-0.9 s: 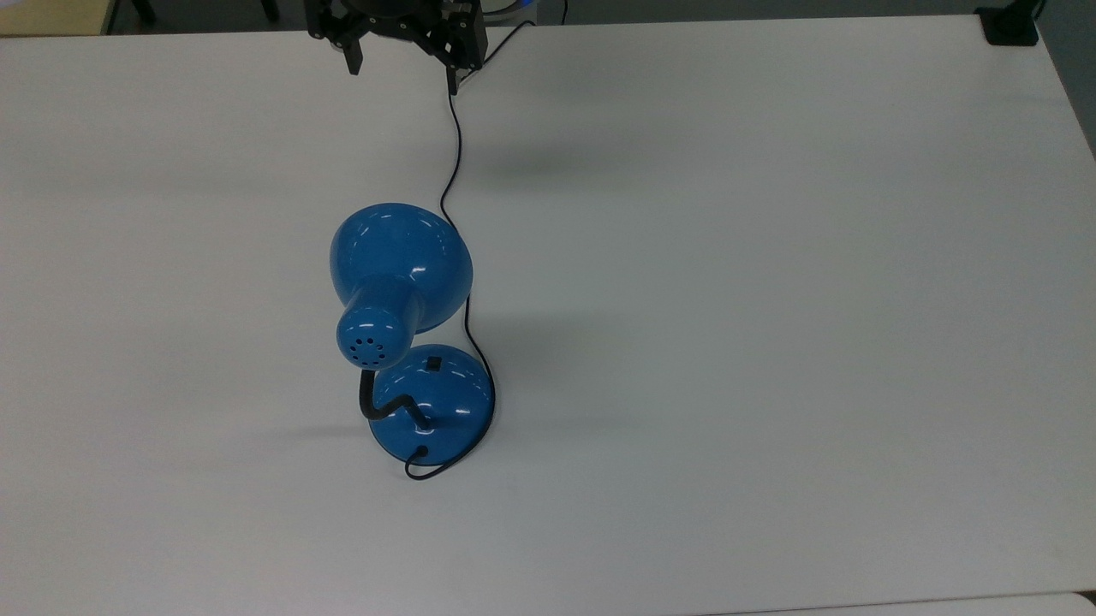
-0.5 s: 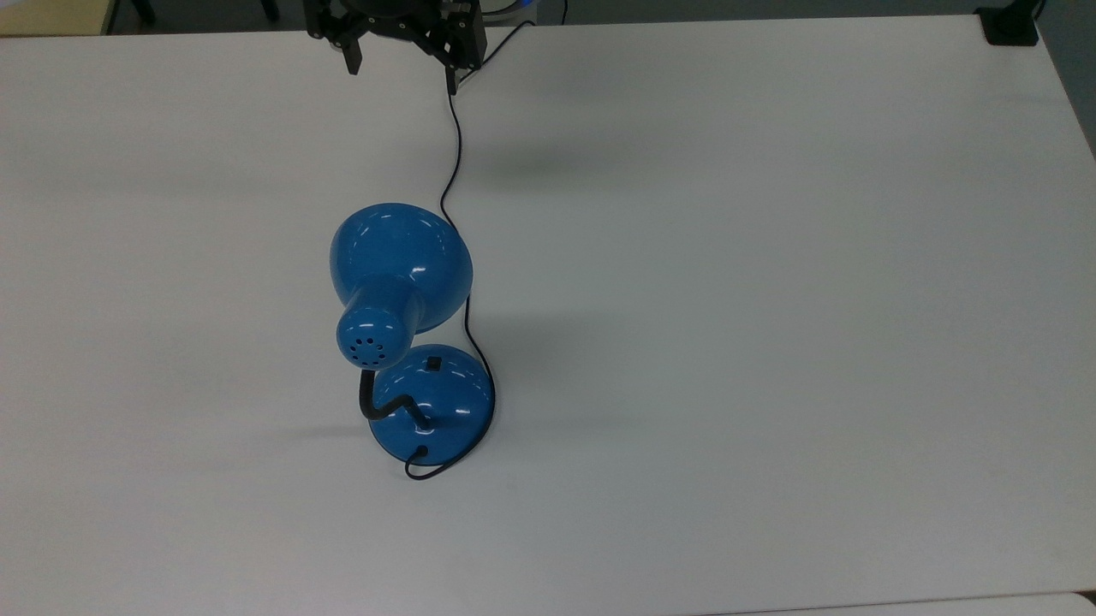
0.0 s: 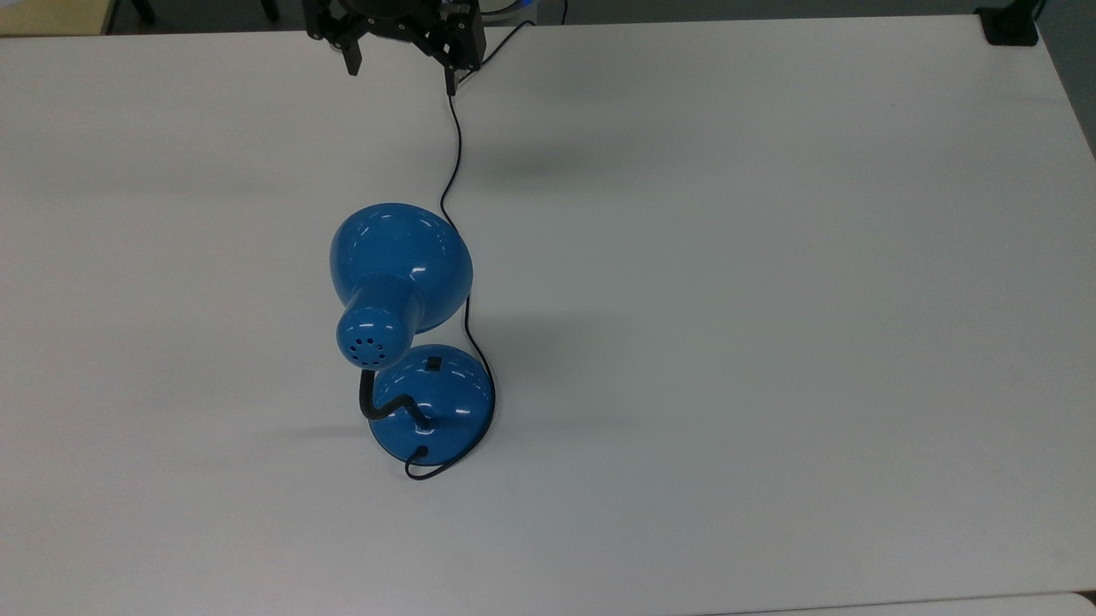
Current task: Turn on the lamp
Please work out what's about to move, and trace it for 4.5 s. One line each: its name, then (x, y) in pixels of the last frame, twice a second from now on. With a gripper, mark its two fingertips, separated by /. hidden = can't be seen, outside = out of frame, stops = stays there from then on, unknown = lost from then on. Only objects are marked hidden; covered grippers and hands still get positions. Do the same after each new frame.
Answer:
gripper: (361, 69)/(449, 87) (400, 90)/(416, 91) (406, 171)/(407, 171) (398, 282)/(399, 282) (426, 339)/(426, 339) (443, 361)/(443, 361) (438, 362)/(439, 362) (439, 377)/(439, 377) (438, 378)/(439, 378) (437, 243)/(439, 243)

